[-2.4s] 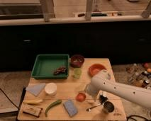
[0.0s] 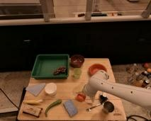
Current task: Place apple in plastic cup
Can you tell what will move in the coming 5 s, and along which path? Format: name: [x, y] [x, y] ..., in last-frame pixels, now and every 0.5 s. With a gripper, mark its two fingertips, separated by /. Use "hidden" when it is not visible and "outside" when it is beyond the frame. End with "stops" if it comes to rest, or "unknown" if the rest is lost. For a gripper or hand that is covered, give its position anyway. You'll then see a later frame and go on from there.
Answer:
red apple: [81, 97] [82, 95] [83, 94] [84, 93] [85, 91] [86, 90] [84, 89] [81, 88] [78, 87] [76, 86] [73, 85]
robot's right gripper: [92, 101]/[77, 94] [87, 100]/[77, 96] [83, 98]/[82, 97] [84, 97]/[84, 97] [85, 95]/[84, 95] [85, 91]/[84, 90] [83, 86]/[82, 85] [80, 84]/[79, 84] [75, 85]/[74, 85] [72, 86]/[71, 85] [70, 87]/[68, 87]

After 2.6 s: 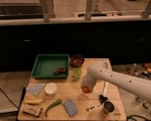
red apple: [86, 89] [83, 88] [81, 88] [78, 87] [75, 86] [72, 85] [69, 84] [67, 83] [64, 83] [61, 82] [58, 81]
robot's right gripper: [85, 90]/[84, 89] [83, 85]/[82, 85] [79, 84]/[78, 84] [75, 85]/[74, 85] [71, 86]/[70, 86] [69, 87]/[68, 87] [67, 87]/[65, 87] [63, 87]/[62, 87] [62, 86]/[60, 86] [60, 84]/[59, 84] [56, 83]/[55, 83]

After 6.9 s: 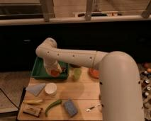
red apple: [55, 73] [59, 69] [63, 66] [69, 65] [75, 65] [77, 66] [76, 67] [77, 70] [77, 71] stops
robot's right gripper: [54, 75]/[53, 75] [56, 71]/[55, 71] [63, 67]/[62, 67] [68, 67]/[67, 67] [73, 67]/[72, 67] [76, 68]/[73, 68] [81, 69]/[69, 69] [83, 69]/[69, 69] [84, 69]/[69, 68] stops

